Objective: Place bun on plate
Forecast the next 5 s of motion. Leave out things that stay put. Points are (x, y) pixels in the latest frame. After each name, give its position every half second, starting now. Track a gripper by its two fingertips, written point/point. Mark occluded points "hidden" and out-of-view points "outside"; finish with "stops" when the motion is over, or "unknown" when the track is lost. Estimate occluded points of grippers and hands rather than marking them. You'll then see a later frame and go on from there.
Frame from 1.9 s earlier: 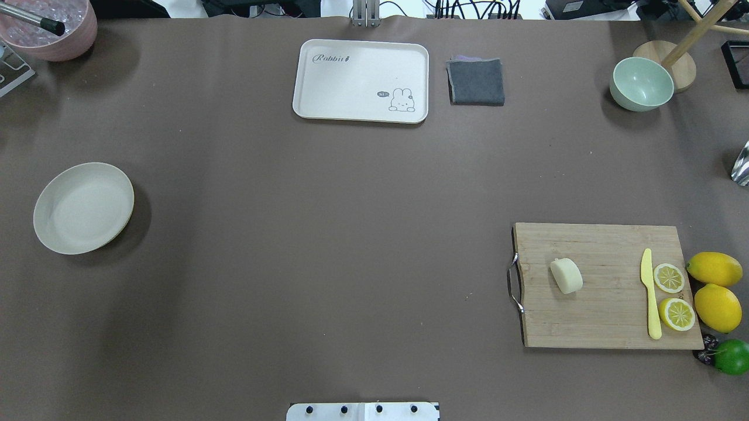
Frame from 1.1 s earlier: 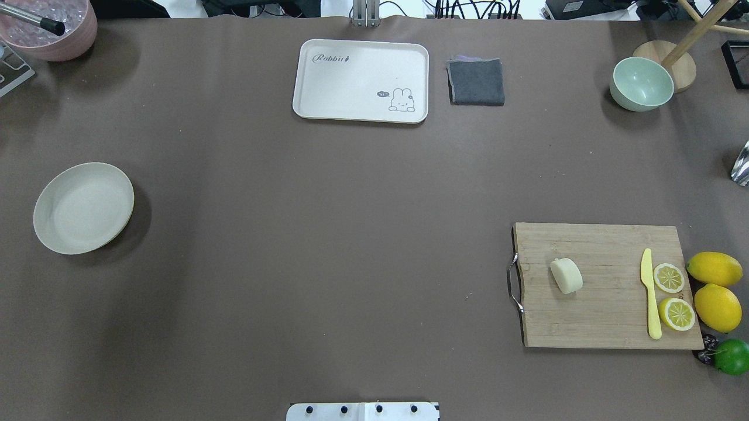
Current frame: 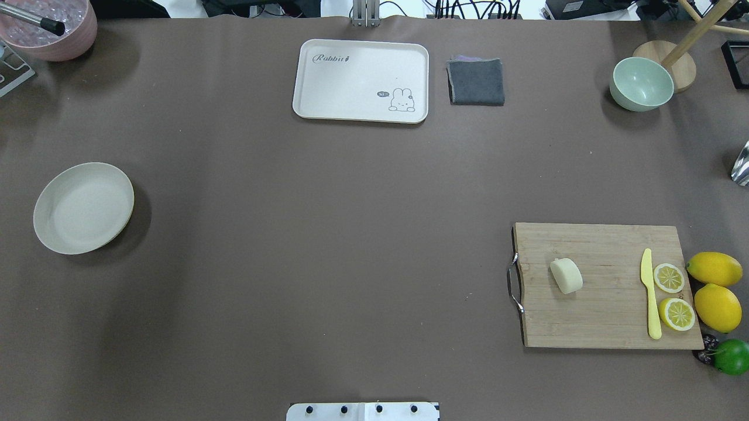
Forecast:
round cream plate: (83, 208) (83, 208) (83, 208) (83, 208) (83, 208) (83, 208) (83, 208) (83, 208) (85, 208) (91, 209) (90, 165)
robot's left gripper: outside outside outside outside outside outside outside/(23, 177) (20, 181)/(55, 188) (41, 189)/(58, 193) (51, 195)/(53, 196) (43, 160)/(45, 160)

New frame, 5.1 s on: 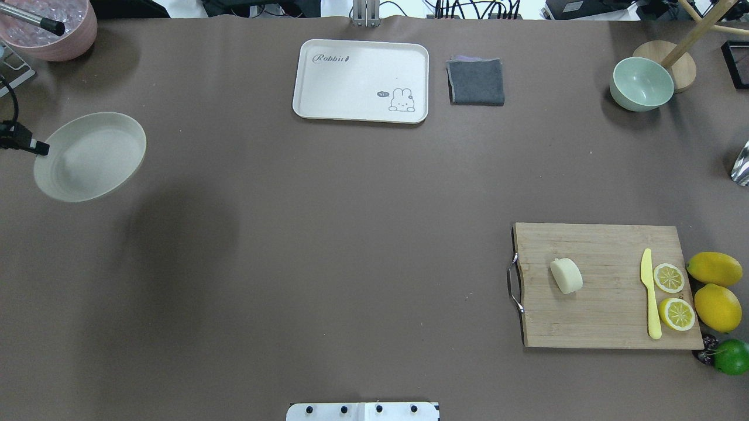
round cream plate: (90, 157) (180, 142) (303, 163) (362, 203) (371, 230) (370, 237) stops
small white bun: (566, 275) (566, 275) (566, 275) (566, 275) (566, 275) (566, 275) (566, 274) (564, 271) (543, 263) (480, 242) (420, 224)
robot's left gripper: (46, 151)/(47, 151) (135, 144)/(137, 143) (257, 170)/(259, 170) (312, 210)/(314, 210) (320, 242)/(324, 241) (300, 236)/(331, 228) (290, 232)/(331, 222) (286, 227)/(328, 218) (280, 216)/(322, 208) (261, 198)/(303, 191) (192, 164)/(235, 164)
robot's right gripper: outside (707, 147)/outside (605, 168)/(650, 165) (554, 207)/(599, 204) (552, 227)/(597, 223) (548, 252)/(593, 247) (546, 270)/(590, 264) (557, 272)/(578, 269) (550, 256)/(557, 255) (481, 228)/(485, 228) (418, 216)/(422, 216)

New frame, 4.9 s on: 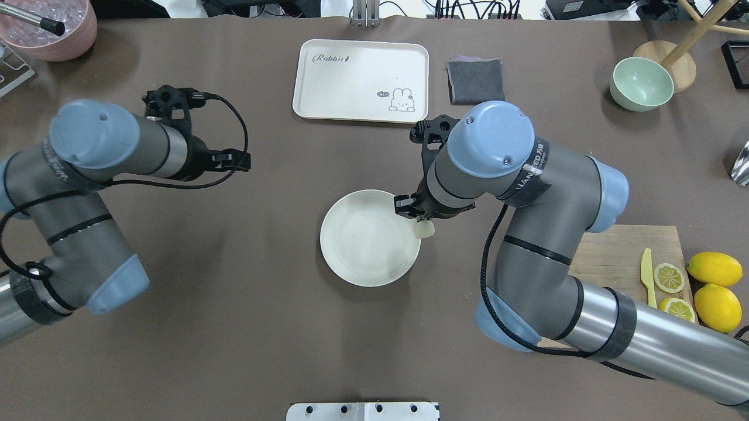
small white bun: (423, 223) (401, 233) (381, 237) (371, 240) (365, 244) stops
robot's left gripper: (203, 168)/(245, 166) (129, 145)/(173, 149) (118, 141)/(162, 145) (115, 140)/(159, 145) (111, 143)/(155, 147) (104, 138)/(149, 142) (83, 117)/(129, 120) (12, 101)/(62, 108) outside outside outside
robot's right gripper: (422, 217)/(426, 216) (399, 227)/(404, 226) (380, 232)/(384, 232) (374, 233)/(383, 232) (356, 239)/(397, 238) (347, 237)/(391, 236) (368, 191)/(417, 194) (526, 120)/(577, 121) (742, 105)/outside outside outside

